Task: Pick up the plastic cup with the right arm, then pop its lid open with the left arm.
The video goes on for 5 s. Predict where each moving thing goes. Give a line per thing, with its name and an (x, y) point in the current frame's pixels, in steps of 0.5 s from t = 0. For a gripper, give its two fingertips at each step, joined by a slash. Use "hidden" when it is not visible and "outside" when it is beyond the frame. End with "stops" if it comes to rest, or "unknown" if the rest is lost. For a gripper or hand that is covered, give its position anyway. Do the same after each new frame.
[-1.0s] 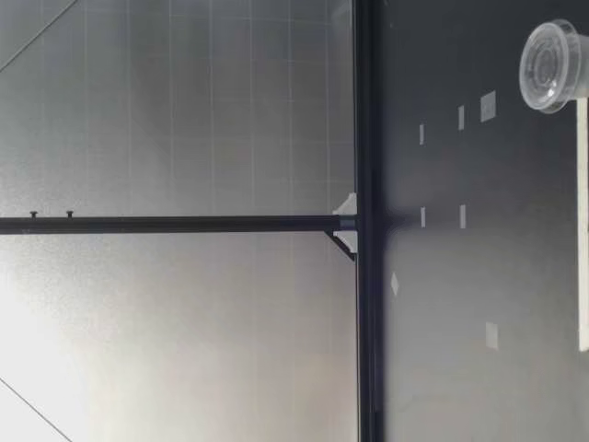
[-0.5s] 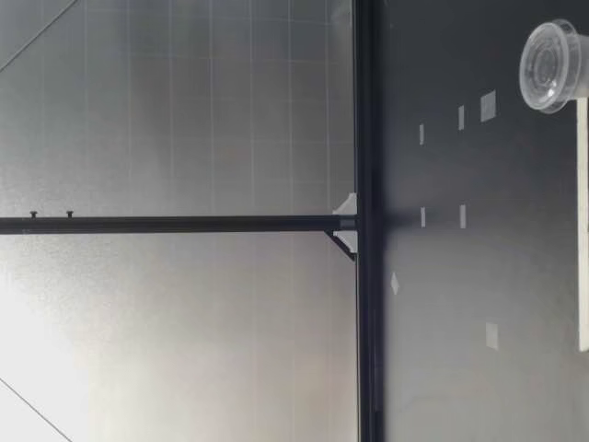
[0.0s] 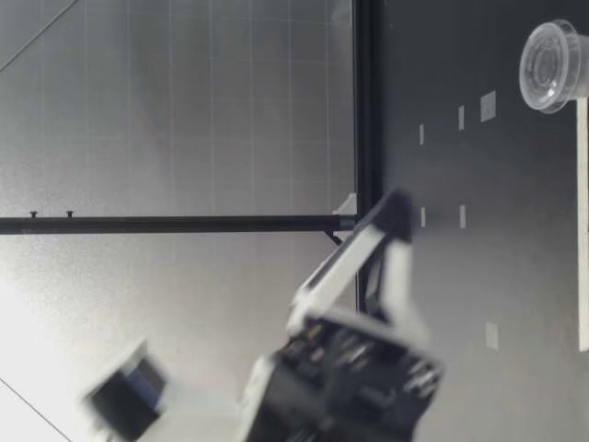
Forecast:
clear plastic cup: (564, 67) (564, 67) (565, 68) (565, 68) (566, 66) (567, 59) (568, 63) (539, 51) (308, 12) (270, 24) (291, 51)
clear round plastic lid: (549, 66) (549, 66) (550, 68) (550, 68) (554, 70) (561, 72) (564, 78) (532, 66) (292, 15) (249, 28) (268, 58)
left gripper: (401, 192)/(396, 191) (477, 123)/(469, 122) (499, 100)/(492, 98) (524, 91)/(517, 89) (540, 93)/(533, 91) (555, 101)/(547, 99) (558, 102)/(550, 100) (486, 168)/(480, 165) (300, 203)/(385, 205) (235, 170)/(349, 172) (204, 123)/(327, 124)
right gripper: outside outside (587, 32)/(566, 40) (587, 36)/(568, 46) (587, 41)/(569, 52) (587, 47)/(567, 59) (587, 60)/(570, 67) (576, 55)/(549, 59) (334, 12)/(322, 26) (295, 30)/(285, 45) (321, 64)/(308, 78)

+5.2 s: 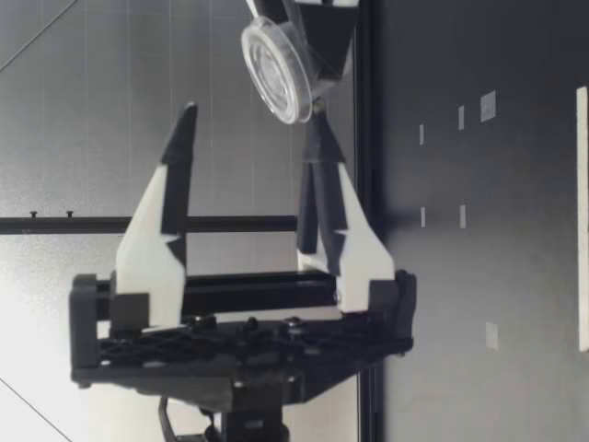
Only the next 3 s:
clear plastic cup: (300, 62) (346, 67) (370, 70) (339, 50) (306, 30) (270, 16) (273, 16)
clear round plastic lid: (276, 70) (319, 71) (339, 70) (447, 238) (534, 374) (538, 379) (538, 379)
left gripper: (192, 104)/(318, 105) (213, 104)/(335, 110) (217, 108)/(334, 114) (221, 161)/(282, 159) (235, 207)/(245, 198) (280, 222)/(259, 209) (281, 223)/(259, 209)
right gripper: (331, 78)/(317, 91) (379, 94)/(360, 108) (408, 99)/(387, 113) (381, 75)/(362, 91) (349, 50)/(333, 71) (307, 31)/(296, 58) (311, 31)/(300, 59)

